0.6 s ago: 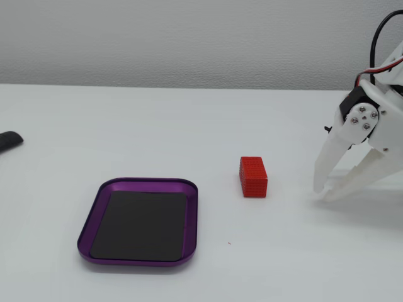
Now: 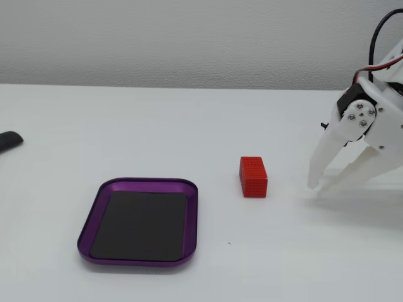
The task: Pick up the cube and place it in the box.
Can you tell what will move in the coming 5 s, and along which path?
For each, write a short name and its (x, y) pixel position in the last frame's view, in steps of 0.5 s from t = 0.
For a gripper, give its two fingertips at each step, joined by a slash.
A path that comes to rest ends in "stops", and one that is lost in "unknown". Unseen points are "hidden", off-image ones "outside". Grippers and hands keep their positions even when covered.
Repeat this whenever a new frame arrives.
red block: (253, 177) (253, 177) (253, 177) (253, 177) (254, 177) (252, 153) (226, 118) (175, 140) (152, 187) (158, 204) (159, 204)
white robot gripper: (311, 188)/(319, 196) (284, 155)/(317, 168) (255, 133)/(309, 149) (217, 162)/(278, 173) (223, 176)/(270, 184) (237, 154)/(265, 161) (209, 115)/(240, 127) (158, 133)/(191, 147) (138, 175)/(170, 184) (157, 140)/(192, 157) (186, 35)/(228, 71)

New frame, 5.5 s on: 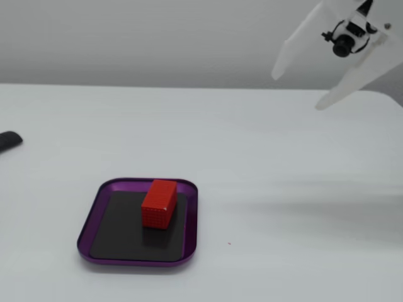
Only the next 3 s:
white robot gripper: (275, 79)/(317, 108) (284, 152)/(322, 179) (307, 193)/(328, 206) (319, 199)/(327, 206) stops

